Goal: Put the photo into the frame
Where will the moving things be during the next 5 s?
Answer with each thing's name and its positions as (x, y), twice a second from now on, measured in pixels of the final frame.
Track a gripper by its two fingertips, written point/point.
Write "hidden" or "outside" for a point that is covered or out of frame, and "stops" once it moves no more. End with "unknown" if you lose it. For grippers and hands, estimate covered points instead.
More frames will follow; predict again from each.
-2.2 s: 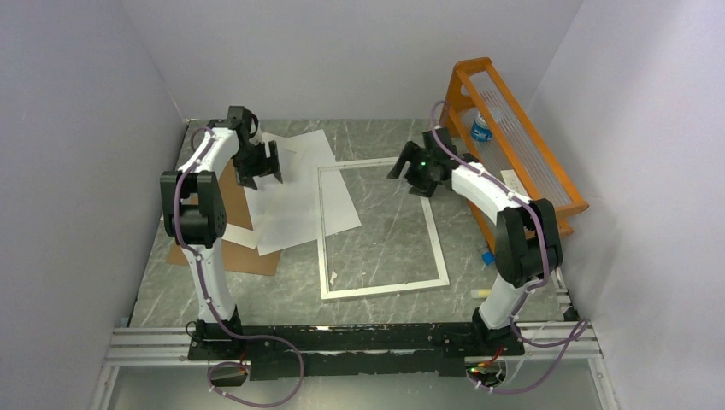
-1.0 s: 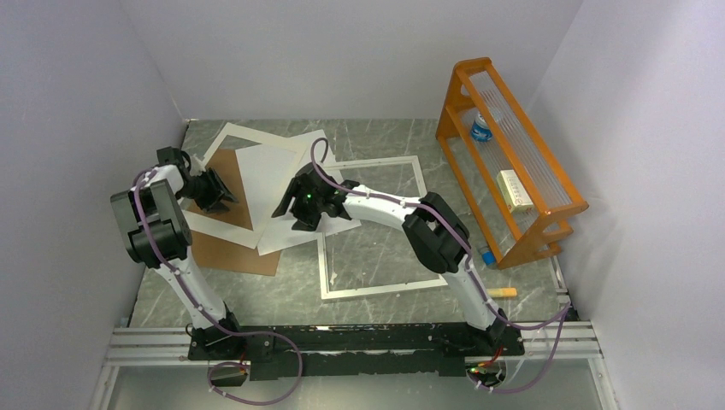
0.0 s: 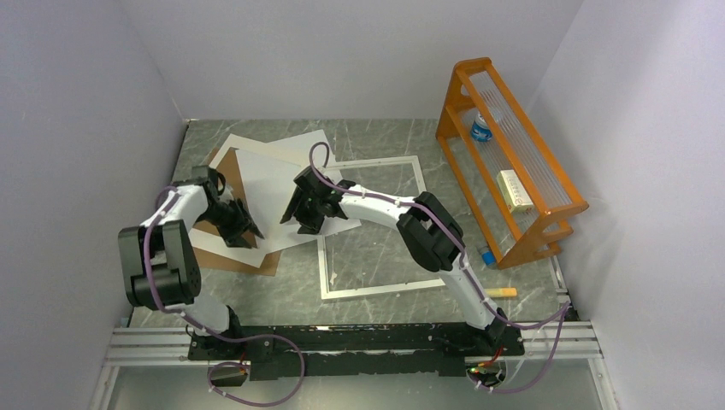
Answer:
cream mat border: (246, 198) (247, 199) (251, 214) (253, 217) (253, 217) (252, 217) (250, 218) (244, 218) stops
robot's left gripper: (251, 246)/(262, 237) (235, 235)/(246, 227) (259, 258)/(268, 251) (245, 247)/(260, 238) (234, 266)/(238, 262) (237, 269)/(240, 266) (232, 275)/(245, 266) (235, 279)/(257, 262) (248, 280)/(266, 260) (250, 280)/(267, 261) (238, 252)/(255, 234)
robot's right gripper: (283, 222)/(299, 231) (277, 235)/(293, 243) (286, 235)/(303, 244) (296, 234)/(313, 241) (287, 247)/(305, 255) (281, 250)/(298, 257) (264, 246)/(284, 255) (260, 244)/(282, 254) (264, 242)/(284, 252) (266, 243)/(286, 252) (281, 243)/(300, 249)

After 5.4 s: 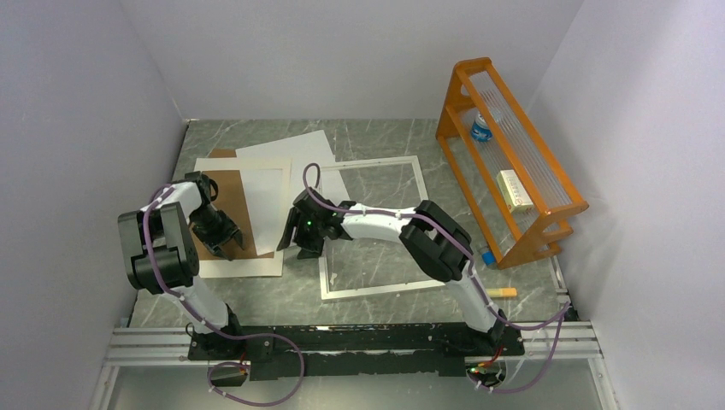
cream mat border: (239, 216) (239, 216) (238, 215) (239, 213) (240, 212) (248, 214) (258, 213) (321, 212) (367, 223) (379, 228) (376, 224)
robot's left gripper: (231, 258)/(243, 249) (234, 261)/(242, 255) (235, 262)/(242, 256) (241, 263)/(249, 257) (256, 266)/(265, 259) (263, 268)/(271, 260) (255, 252)/(269, 240) (248, 227)/(266, 211) (257, 235)/(274, 220) (263, 236)/(279, 222) (280, 235)/(296, 221)
robot's right gripper: (279, 250)/(298, 257) (268, 259)/(286, 269) (259, 256)/(278, 269) (257, 255)/(277, 267) (264, 252)/(284, 264) (274, 246)/(286, 250) (290, 248)/(290, 248) (363, 221)/(363, 221) (416, 251)/(417, 251) (439, 242)/(439, 242) (425, 236)/(425, 236)

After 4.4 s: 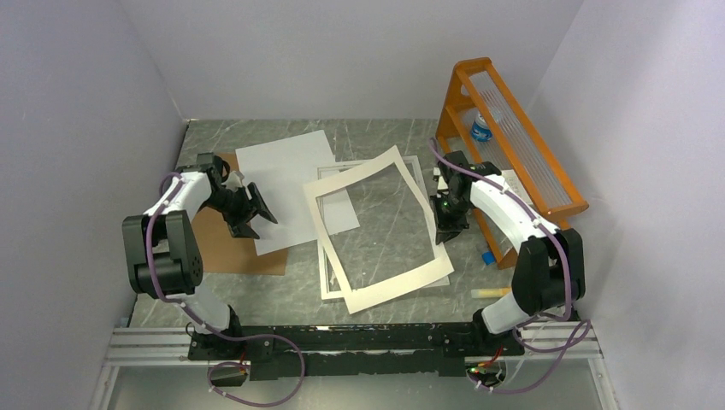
cream mat border: (379, 229) (377, 225) (376, 222) (385, 210) (387, 222) (386, 220) (379, 218) stops
robot's left gripper: (260, 236)/(277, 222) (278, 237)/(294, 224) (284, 237)/(299, 222) (288, 238)/(304, 225) (297, 236)/(313, 222) (300, 215)/(316, 203) (300, 216)/(316, 204) (301, 217)/(316, 205) (298, 219)/(315, 207) (290, 200)/(309, 189) (301, 242)/(318, 230)
robot's right gripper: (438, 243)/(438, 243) (430, 238)/(430, 238) (428, 232)/(428, 232) (427, 225)/(427, 225) (428, 244)/(428, 244) (434, 241)/(434, 241) (421, 232)/(421, 232) (416, 234)/(420, 235) (421, 227)/(451, 231) (426, 217)/(444, 223) (411, 273)/(420, 276)

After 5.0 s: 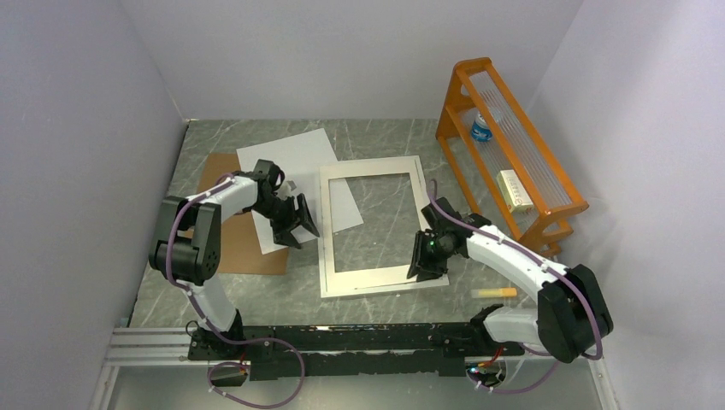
robot's left gripper: (301, 246)/(319, 234) (303, 252)/(321, 242) (304, 254)/(322, 243) (292, 221)/(314, 212) (263, 193)/(287, 180) (290, 191)/(304, 179) (298, 193)/(311, 181) (310, 182)/(323, 172) (309, 181)/(322, 171) (280, 174)/(297, 164) (240, 218)/(261, 201)
robot's right gripper: (409, 275)/(417, 278) (401, 275)/(410, 277) (399, 273)/(408, 275) (390, 222)/(404, 225) (360, 171)/(377, 175) (375, 166)/(387, 169) (367, 169)/(376, 170) (356, 166)/(364, 168) (357, 167)/(365, 169) (346, 151)/(355, 153) (295, 185)/(307, 184)

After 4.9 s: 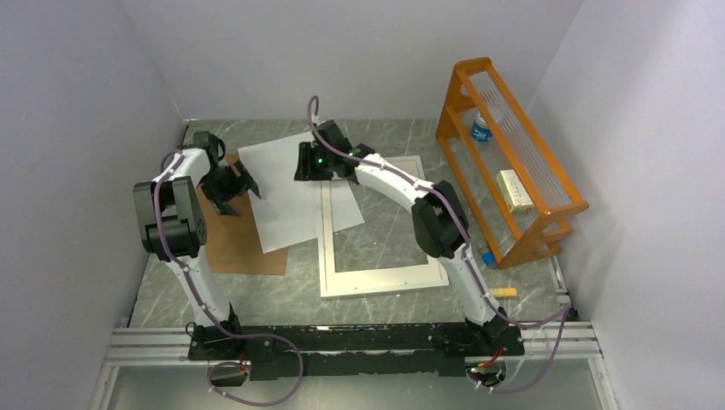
cream mat border: (377, 225) (377, 225) (377, 225) (377, 225) (377, 225) (377, 225) (377, 225) (377, 225) (377, 225) (373, 228) (361, 235)
white-backed photo sheet: (297, 188) (297, 188) (297, 188) (297, 188) (295, 187) (294, 185) (294, 184) (294, 183) (293, 183) (275, 181) (238, 169)
white picture frame: (376, 225) (376, 225) (376, 225) (376, 225) (376, 225) (376, 225) (376, 225) (376, 225) (376, 225) (372, 228) (361, 235)
robot's left gripper: (239, 213)/(260, 197) (248, 225)/(263, 208) (268, 219)/(276, 202) (249, 230)/(264, 209) (252, 233)/(267, 213) (267, 225)/(279, 207) (281, 227)/(290, 208) (266, 219)/(270, 200) (262, 203)/(262, 203) (229, 192)/(229, 192) (199, 164)/(199, 164)
robot's right gripper: (297, 178)/(309, 177) (291, 211)/(304, 208) (292, 214)/(304, 210) (291, 213)/(304, 210) (289, 214)/(301, 211) (289, 214)/(301, 211) (289, 214)/(300, 212) (289, 213)/(300, 211) (287, 212)/(300, 210) (304, 190)/(325, 189) (304, 175)/(327, 175)

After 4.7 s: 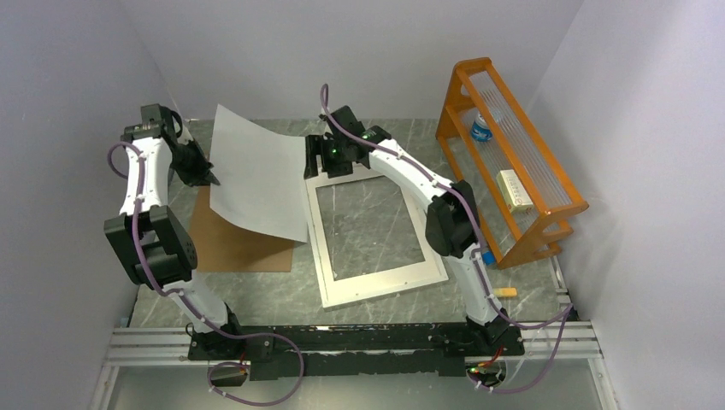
cream mat border: (370, 229) (357, 238) (351, 241) (351, 241) (351, 241) (351, 241) (351, 241) (349, 243) (344, 245) (338, 246) (332, 247)
white-backed photo sheet: (264, 179) (224, 165) (192, 156) (222, 172) (291, 208) (333, 235) (329, 246) (335, 258) (330, 260) (324, 255) (317, 239)
white picture frame: (370, 229) (357, 238) (351, 241) (351, 241) (351, 241) (351, 241) (351, 241) (349, 243) (344, 245) (338, 246) (332, 247)
robot's left gripper: (218, 183)/(218, 183) (194, 158)/(194, 158) (170, 130)/(170, 130) (237, 124)/(237, 124) (285, 139)/(285, 139) (292, 229)/(292, 229) (289, 251)/(290, 250) (297, 281)/(307, 265) (289, 259)/(298, 242) (294, 244)/(294, 244) (287, 219)/(287, 219)
robot's right gripper: (305, 178)/(327, 177) (306, 176)/(330, 177) (315, 177)/(342, 181) (335, 162)/(362, 171) (408, 163)/(436, 177) (433, 229)/(455, 235) (437, 249)/(454, 254) (427, 251)/(444, 256) (424, 253)/(439, 257) (409, 257)/(419, 261) (402, 250)/(417, 254)

